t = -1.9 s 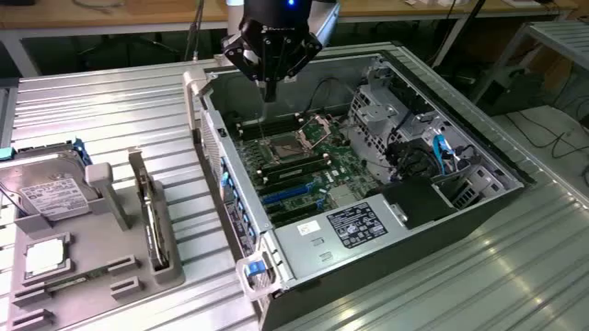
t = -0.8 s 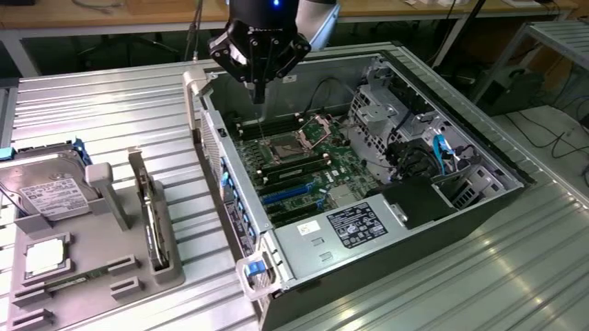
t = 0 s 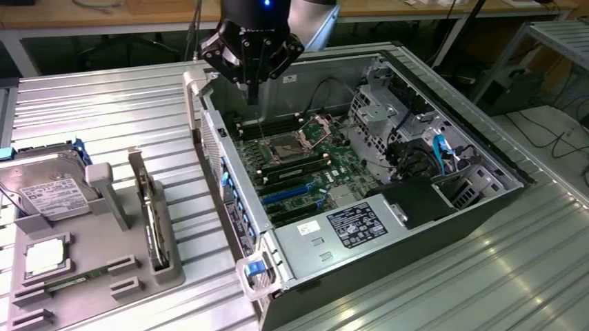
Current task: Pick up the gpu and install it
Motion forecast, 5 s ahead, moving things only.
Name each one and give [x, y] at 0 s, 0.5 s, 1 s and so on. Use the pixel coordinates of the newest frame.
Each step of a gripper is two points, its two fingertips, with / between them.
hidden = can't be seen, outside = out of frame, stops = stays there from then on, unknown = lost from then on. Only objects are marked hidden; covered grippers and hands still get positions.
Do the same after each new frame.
gripper: [251, 101]/[251, 101] [248, 101]/[248, 101] [244, 102]/[244, 102] [239, 103]/[239, 103] [234, 104]/[234, 104] [228, 106]/[227, 106] [225, 108]/[225, 108] [223, 110]/[222, 110] [217, 111]/[217, 111] [208, 112]/[208, 112] [199, 114]/[198, 114]

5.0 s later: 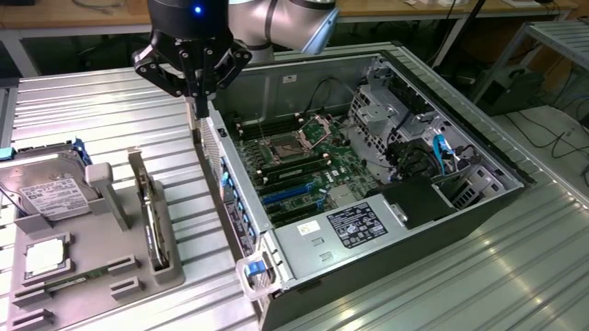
gripper: [199, 114]/[198, 114] [190, 116]/[190, 116] [183, 117]/[182, 117] [176, 119]/[176, 119] [171, 122]/[171, 122] [162, 126]/[161, 126] [149, 131]/[149, 131] [141, 136]/[140, 136] [131, 141]/[131, 141] [123, 146]/[123, 146] [120, 152]/[120, 152]

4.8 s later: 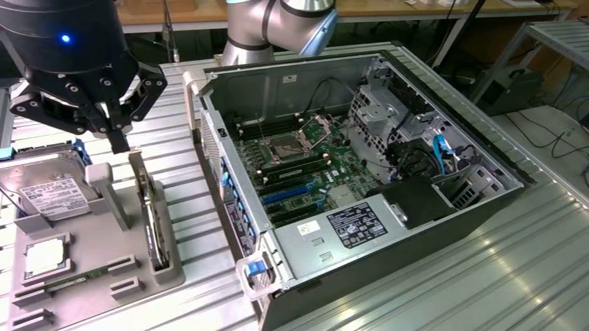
gripper: [121, 149]/[121, 149] [120, 156]/[119, 156] [119, 163]/[118, 163] [119, 163]/[118, 164] [119, 163]/[118, 164] [119, 163]/[118, 163] [128, 161]/[109, 166] [136, 158]/[98, 168] [143, 154]/[88, 169] [144, 155]/[88, 170] [145, 159]/[91, 175]

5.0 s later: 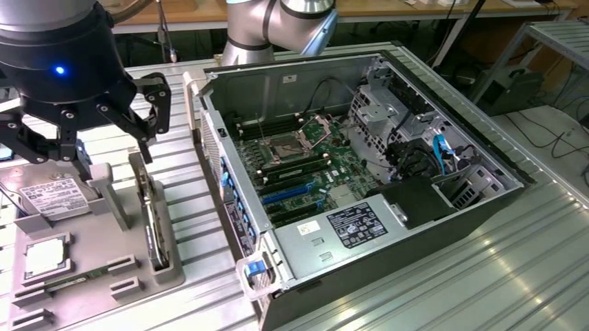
gripper: [145, 159]/[91, 175] [147, 164]/[93, 179] [148, 168]/[96, 184] [150, 173]/[99, 188] [152, 178]/[102, 193] [157, 181]/[108, 197] [162, 184]/[115, 199] [165, 188]/[119, 202] [167, 190]/[121, 205] [168, 195]/[124, 210] [169, 198]/[126, 213]

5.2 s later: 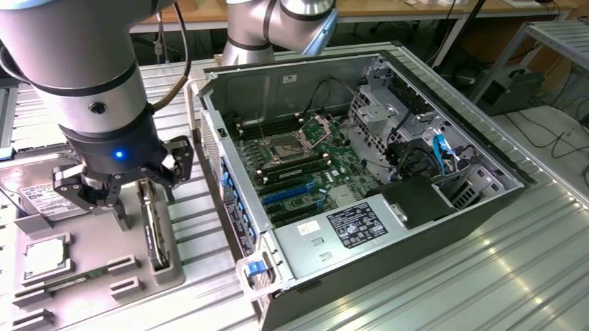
gripper: [170, 199]/[126, 214] [171, 203]/[128, 217] [171, 206]/[129, 220] [172, 207]/[130, 221] [172, 209]/[130, 222] [172, 211]/[131, 223] [173, 214]/[132, 226] [173, 217]/[134, 228] stops

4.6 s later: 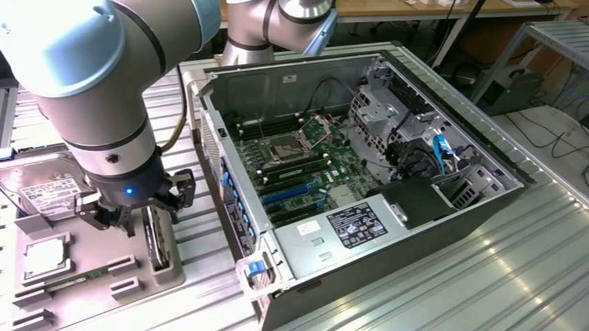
gripper: [174, 220]/[135, 232] [174, 220]/[135, 232] [172, 221]/[138, 231] [166, 224]/[145, 230] [166, 223]/[145, 229] [166, 224]/[145, 230] stops

